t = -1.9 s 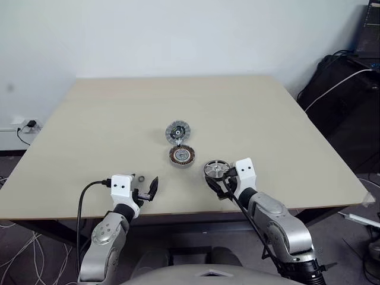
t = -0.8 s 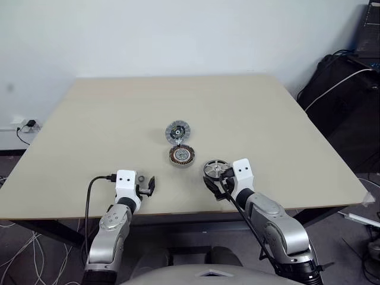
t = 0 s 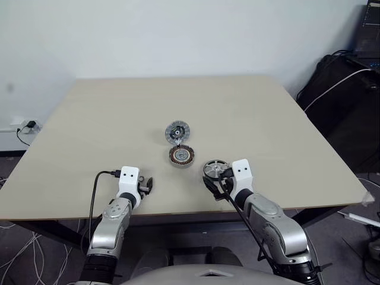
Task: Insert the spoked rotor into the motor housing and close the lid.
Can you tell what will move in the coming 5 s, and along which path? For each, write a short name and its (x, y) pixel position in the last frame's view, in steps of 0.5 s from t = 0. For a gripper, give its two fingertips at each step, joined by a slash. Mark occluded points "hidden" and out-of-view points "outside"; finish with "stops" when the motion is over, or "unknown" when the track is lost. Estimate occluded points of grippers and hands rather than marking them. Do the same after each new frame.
small metal ring: (141, 179) (155, 168) (169, 156) (183, 153) (183, 154) (182, 155) (181, 155) (181, 155) (179, 155) stops
left gripper: (135, 176)/(152, 178) (151, 165)/(162, 167) (166, 155)/(172, 157) (180, 152)/(185, 154) (181, 152)/(186, 155) (174, 154)/(188, 159) (167, 163)/(176, 167) (160, 173)/(164, 174) stops
right gripper: (202, 176)/(223, 168) (200, 176)/(222, 168) (199, 176)/(220, 168) (196, 176)/(217, 168) (196, 175)/(217, 168) (194, 171)/(213, 165) (190, 163)/(201, 159) (186, 156)/(189, 154) (179, 154)/(182, 153) (175, 154)/(178, 152) (172, 153)/(175, 151)

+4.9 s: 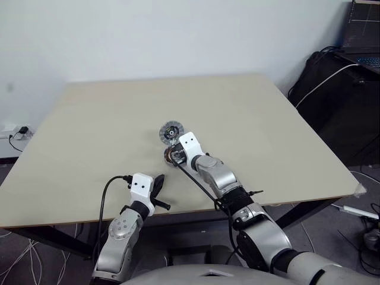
right gripper: (172, 153)/(176, 151) (171, 154)/(174, 152) (170, 154)/(173, 152) (170, 153)/(174, 151) (170, 154)/(173, 152) (170, 156)/(174, 154) (186, 158)/(189, 156) (210, 162)/(213, 161) (215, 168)/(218, 165) (214, 171)/(214, 167) (209, 170)/(209, 166)

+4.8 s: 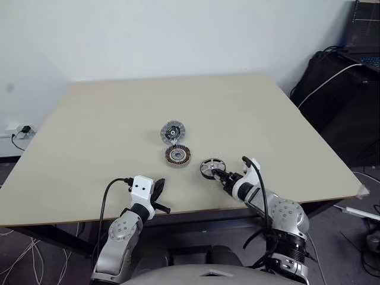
spoked rotor: (213, 169) (203, 160) (193, 151) (174, 148) (174, 151) (175, 151) (176, 154) stops
right gripper: (213, 173)/(212, 169) (205, 166)/(204, 162) (197, 158)/(196, 154) (178, 154)/(176, 150) (178, 156)/(177, 152) (178, 156)/(177, 150) (180, 158)/(177, 145) (182, 152)/(180, 145) (171, 150)/(173, 147) (166, 150)/(169, 148) (166, 150)/(170, 147)

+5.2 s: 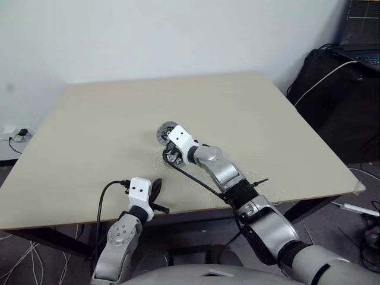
spoked rotor: (175, 155) (175, 155) (176, 155) (175, 154) (185, 160) (192, 168) (192, 173) (191, 175) (193, 175) (193, 174) (197, 173)
motor housing with copper coils: (175, 157) (175, 157) (176, 157) (175, 156) (185, 162) (192, 169) (192, 175) (191, 177) (193, 177) (193, 176) (197, 174)
round grey motor lid: (169, 133) (169, 133) (168, 133) (166, 133) (182, 138) (195, 145) (198, 149) (196, 151) (198, 151) (197, 151) (206, 152)
right gripper: (166, 151)/(172, 147) (168, 160)/(172, 147) (169, 164)/(173, 146) (169, 165)/(174, 144) (177, 170)/(187, 149) (182, 176)/(196, 158) (181, 182)/(196, 163) (185, 185)/(191, 164) (193, 186)/(190, 164) (196, 186)/(190, 163) (194, 184)/(195, 161)

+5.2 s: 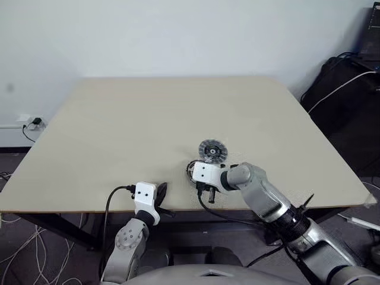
spoked rotor: (199, 172) (208, 177) (198, 173) (191, 173) (194, 168) (186, 172) (186, 172) (187, 172) (189, 172) hidden hidden
motor housing with copper coils: (199, 173) (207, 179) (197, 175) (191, 175) (193, 170) (186, 174) stops
round grey motor lid: (213, 152) (231, 170) (221, 167) (214, 162) (218, 162) (208, 164) (208, 165) (210, 165) (207, 164) (196, 165) (189, 169)
right gripper: (193, 182)/(198, 160) (197, 185)/(212, 166) (187, 180)/(199, 161) (180, 178)/(189, 162) (183, 171)/(181, 160) (188, 149)/(185, 143) (186, 109)/(183, 103) (232, 153)/(239, 149) (211, 165)/(214, 162) (194, 167)/(200, 162) (180, 173)/(190, 165)

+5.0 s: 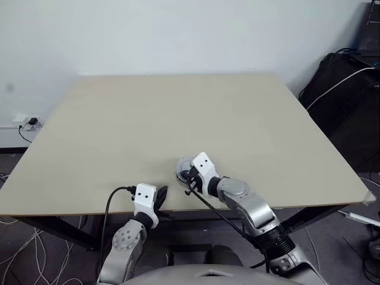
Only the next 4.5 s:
right gripper: (180, 173)/(190, 165) (179, 170)/(189, 166) (183, 166)/(195, 156) (179, 170)/(195, 157) (181, 172)/(195, 160) stops

